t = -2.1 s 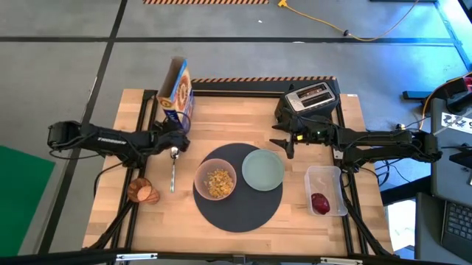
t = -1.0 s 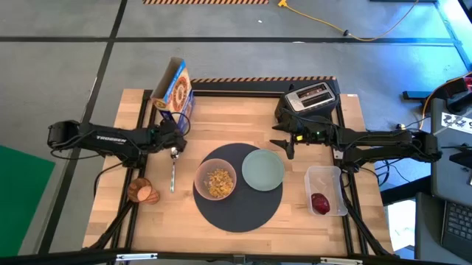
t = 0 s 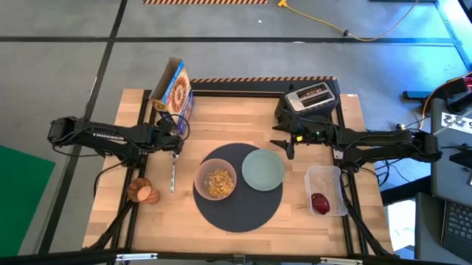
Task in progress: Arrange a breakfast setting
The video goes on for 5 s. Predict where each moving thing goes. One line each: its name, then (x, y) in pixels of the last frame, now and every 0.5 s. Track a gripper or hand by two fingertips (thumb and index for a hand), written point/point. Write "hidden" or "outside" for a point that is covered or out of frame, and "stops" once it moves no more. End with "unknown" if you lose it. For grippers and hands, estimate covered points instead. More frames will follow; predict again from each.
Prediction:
robot's left gripper: (162, 130)/(175, 137) (165, 140)/(178, 148) (170, 148)/(182, 156) (194, 152)/(203, 163) (224, 146)/(229, 161) (235, 126)/(240, 141) stops
robot's right gripper: (270, 141)/(272, 129) (270, 141)/(272, 129) (269, 142)/(270, 130) (269, 145)/(267, 132) (270, 121)/(272, 111) (297, 96)/(301, 87) (306, 97)/(310, 89) (307, 94)/(311, 85) (304, 96)/(308, 88) stops

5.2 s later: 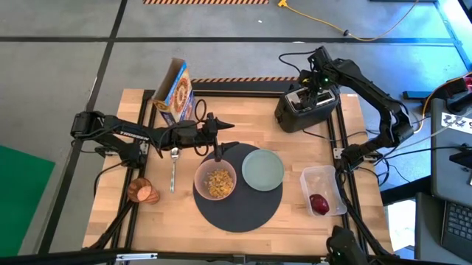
robot's right gripper: (303, 97)/(306, 88) (304, 95)/(307, 89) (307, 92)/(308, 90) (309, 90)/(313, 83) (310, 96)/(313, 87) (307, 96)/(309, 89) (307, 95)/(308, 93) (308, 93)/(308, 93) (310, 86)/(310, 86) (310, 87)/(310, 87) (312, 91)/(312, 91)

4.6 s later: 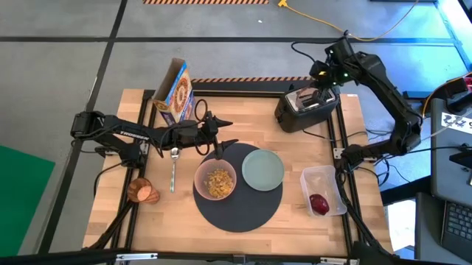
slice of brown toast: (306, 93) (308, 104) (282, 149) (282, 157) stops
robot's left gripper: (233, 124)/(238, 139) (233, 123)/(238, 138) (234, 125)/(238, 141) (236, 133)/(239, 150) (236, 130)/(239, 147) stops
robot's right gripper: (311, 87)/(311, 87) (311, 93)/(311, 93) (295, 113)/(295, 113) (285, 138)/(285, 138) (282, 146)/(282, 146) (282, 154)/(282, 154) (280, 153)/(280, 153) (279, 161)/(279, 159) (278, 166)/(279, 158) stops

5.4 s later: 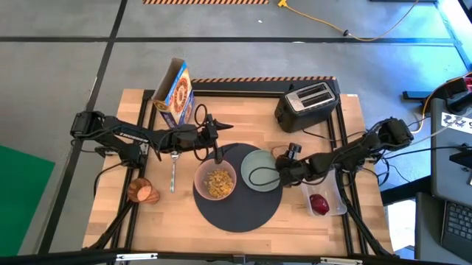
clear plastic container: (323, 191) (323, 191) (323, 191) (323, 191) (323, 191) (323, 191) (323, 190) (323, 184) (320, 184) (318, 183) (319, 179)
dark red apple: (319, 204) (319, 204) (319, 204) (319, 204) (319, 204) (319, 204) (319, 203) (318, 188) (315, 187) (313, 185) (315, 181)
robot's left gripper: (234, 127)/(238, 143) (234, 127)/(238, 143) (234, 127)/(238, 143) (234, 127)/(238, 143) (235, 130)/(238, 147) (244, 138)/(245, 155) stops
robot's right gripper: (277, 167)/(280, 157) (277, 166)/(279, 157) (276, 164)/(278, 158) (278, 162)/(279, 158) (280, 157)/(281, 154) (280, 161)/(282, 157) (287, 168)/(290, 158) (287, 164)/(290, 154) (282, 163)/(285, 153) (281, 159)/(282, 155) (280, 154)/(280, 153)

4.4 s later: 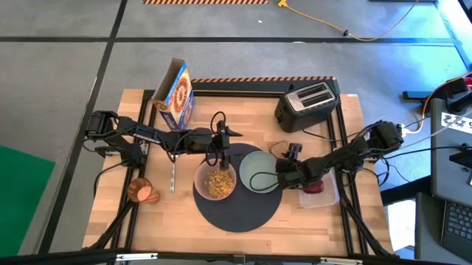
slice of brown toast: (280, 151) (275, 153) (269, 155) (265, 159) (262, 163) (263, 162) (264, 158) stops
robot's left gripper: (243, 136)/(245, 153) (243, 136)/(245, 153) (249, 143)/(248, 160) (261, 152)/(260, 168) (260, 156)/(259, 164) (255, 159)/(255, 162) (254, 155)/(254, 158) (253, 146)/(254, 153) (254, 146)/(254, 155) (258, 140)/(259, 154) (257, 142)/(258, 155)
robot's right gripper: (281, 161)/(282, 155) (281, 156)/(281, 155) (278, 152)/(279, 151) (272, 162)/(272, 161) (270, 166)/(270, 164) (272, 158)/(274, 147) (277, 156)/(281, 147) (286, 154)/(291, 144) (289, 157)/(293, 146) (304, 156)/(309, 146) (315, 168)/(322, 154)

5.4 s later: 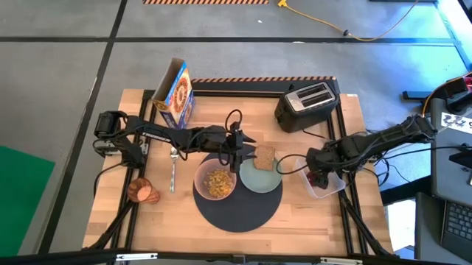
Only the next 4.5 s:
dark red apple: (316, 177) (316, 177) (314, 177) (309, 176) (307, 166) (300, 158) (288, 153) (277, 153) (272, 153) (271, 153)
human hand on the right: outside outside outside outside outside (97, 74)/(93, 79) (151, 53)/(146, 60) (196, 35)/(193, 41) (225, 24)/(227, 30) outside
robot's left gripper: (256, 142)/(256, 156) (255, 140)/(256, 154) (255, 140)/(255, 154) (255, 140)/(255, 153) (254, 139)/(255, 152) (254, 138)/(255, 151) (261, 138)/(262, 152) (264, 141)/(263, 153) (268, 144)/(268, 155) (273, 147)/(272, 158)
robot's right gripper: (314, 178)/(319, 163) (312, 181)/(322, 170) (310, 188)/(317, 174) (306, 181)/(312, 170) (302, 176)/(309, 166) (300, 167)/(305, 157) (282, 161)/(285, 148) (268, 163)/(270, 148) (264, 158)/(267, 144) (264, 157)/(268, 143)

